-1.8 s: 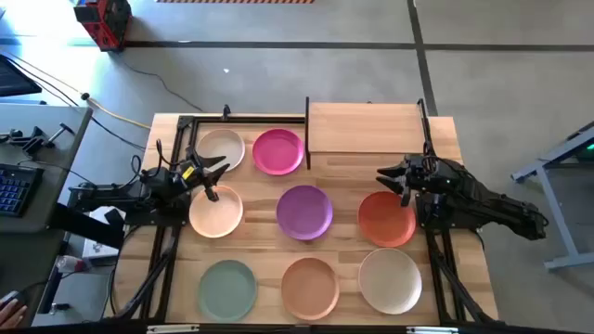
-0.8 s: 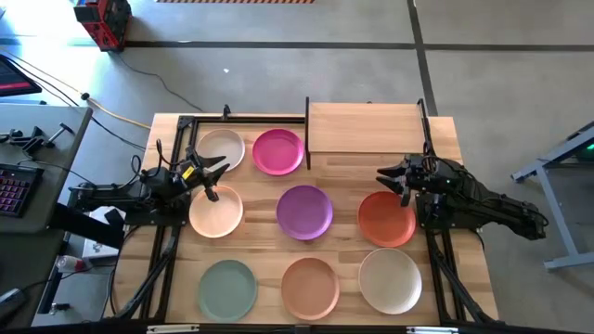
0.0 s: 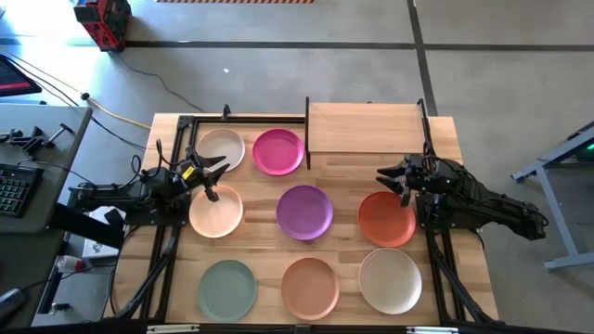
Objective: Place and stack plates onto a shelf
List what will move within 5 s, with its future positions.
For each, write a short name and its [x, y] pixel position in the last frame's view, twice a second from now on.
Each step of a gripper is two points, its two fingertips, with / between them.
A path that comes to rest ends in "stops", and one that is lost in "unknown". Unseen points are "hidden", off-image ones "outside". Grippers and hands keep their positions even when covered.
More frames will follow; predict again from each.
robot's left gripper: [227, 158]/[230, 164] [227, 158]/[230, 164] [227, 159]/[229, 164] [224, 155]/[226, 159] [202, 135]/[203, 139] [183, 111]/[185, 115] [193, 107]/[196, 112] [207, 125]/[211, 130] [208, 127]/[212, 132] [209, 128]/[213, 133] [222, 135]/[225, 140]
robot's right gripper: [376, 178]/[377, 171] [376, 178]/[377, 171] [376, 178]/[377, 171] [376, 178]/[377, 172] [383, 169]/[382, 162] [404, 156]/[402, 148] [382, 152]/[383, 147] [360, 187]/[365, 185] [355, 215]/[362, 212] [356, 228]/[363, 224] [357, 229]/[364, 225]

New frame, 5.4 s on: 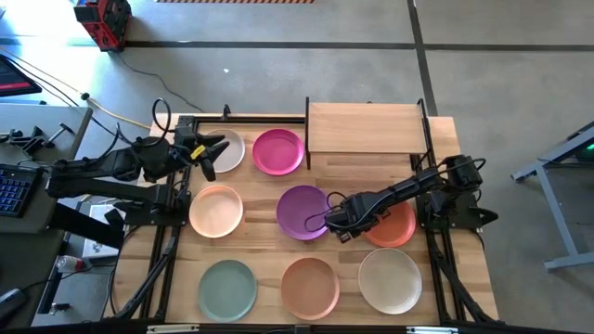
red-orange plate: [386, 219] [387, 219] [384, 219] [376, 218] [367, 215] [359, 195] [346, 156] [354, 122] [372, 125] [390, 128] [393, 126]
robot's right gripper: [357, 229]/[365, 225] [359, 228]/[362, 226] [362, 230]/[362, 230] [359, 230]/[359, 230] [352, 227]/[352, 227] [346, 212]/[346, 212] [337, 181]/[337, 181] [350, 141]/[350, 141] [385, 144]/[385, 144] stops

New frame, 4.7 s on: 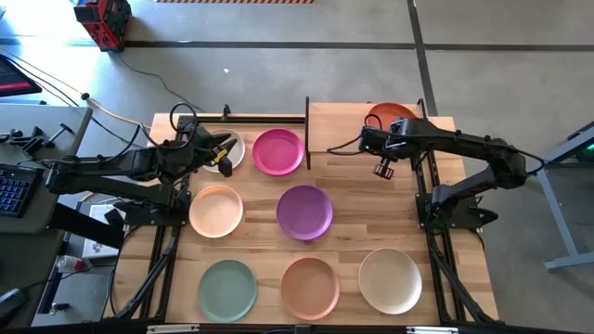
robot's left gripper: [232, 135]/[237, 139] [232, 135]/[237, 139] [232, 135]/[237, 139] [232, 135]/[237, 139] [232, 135]/[237, 139] [232, 135]/[237, 140] [234, 136]/[239, 140] [254, 139]/[257, 145] [264, 136]/[266, 143] [267, 155]/[267, 161] [270, 171]/[269, 177]
robot's right gripper: [388, 148]/[388, 148] [389, 148]/[389, 148] [388, 148]/[388, 148] [386, 151]/[388, 147] [384, 152]/[387, 145] [381, 154]/[384, 148] [378, 143]/[381, 137] [377, 122]/[382, 116] stops

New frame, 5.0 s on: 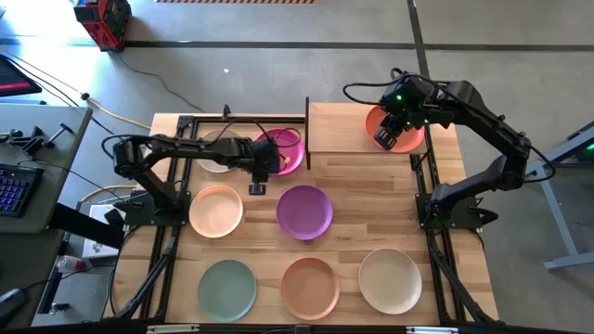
magenta plate: [278, 151] [278, 152] [275, 151] [270, 147] [266, 138] [267, 132] [275, 145] [285, 165] [287, 168] [290, 171] [292, 173]
robot's left gripper: [270, 171]/[269, 177] [269, 172]/[269, 178] [269, 174]/[269, 177] [269, 173]/[269, 173] [263, 159]/[263, 159] [255, 152]/[255, 152] [260, 169]/[260, 169] [265, 187]/[265, 187] [267, 192]/[267, 192] [271, 192]/[271, 192] [275, 192]/[275, 192]
robot's right gripper: [381, 125]/[385, 119] [381, 125]/[386, 120] [382, 126]/[386, 120] [382, 126]/[386, 120] [381, 125]/[386, 120] [378, 129]/[384, 125] [369, 151]/[375, 148] [338, 174]/[343, 170] [321, 176]/[327, 172] [318, 169]/[325, 166] [321, 166]/[323, 165]

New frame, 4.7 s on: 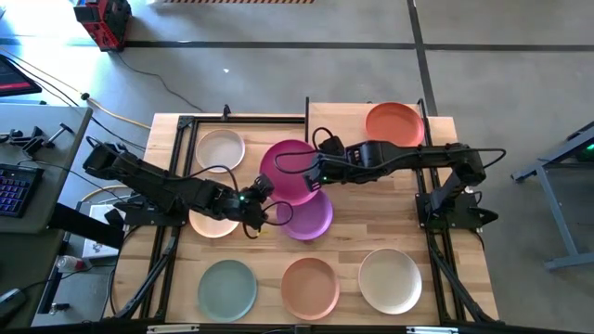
magenta plate: [291, 173] [293, 173] [294, 173] [299, 173] [320, 156] [350, 123] [386, 113] [393, 115] [400, 116] stops
robot's left gripper: [272, 192]/[272, 192] [275, 192]/[275, 192] [276, 190]/[275, 192] [277, 183]/[276, 190] [281, 171]/[280, 178] [276, 136]/[278, 143] [269, 119]/[271, 126] [264, 112]/[267, 119] stops
robot's right gripper: [319, 167]/[325, 165] [321, 166]/[322, 166] [322, 167]/[322, 167] [327, 167]/[327, 166] [347, 146]/[347, 146] [380, 115]/[380, 115] [417, 108]/[417, 108] [428, 123]/[428, 123] [423, 133]/[423, 133] [423, 136]/[423, 136] [419, 136]/[419, 136]

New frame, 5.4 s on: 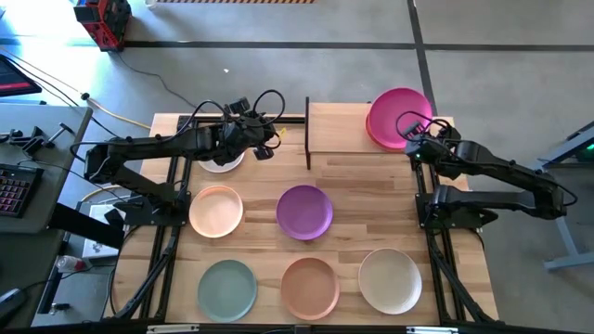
robot's left gripper: [265, 113]/[269, 120] [265, 113]/[269, 120] [265, 113]/[268, 120] [265, 113]/[268, 120] [268, 116]/[271, 123] [268, 116]/[271, 124] [268, 116]/[271, 124] [271, 136]/[274, 143] [272, 156]/[275, 163] [259, 176]/[261, 183] [243, 187]/[245, 194]
robot's right gripper: [418, 136]/[418, 136] [417, 135]/[419, 137] [415, 138]/[416, 139] [413, 139]/[415, 141] [410, 138]/[415, 143] [409, 138]/[414, 142] [406, 143]/[412, 147] [380, 149]/[385, 151] [348, 165]/[352, 165] [327, 196]/[332, 196] [317, 211]/[320, 210]

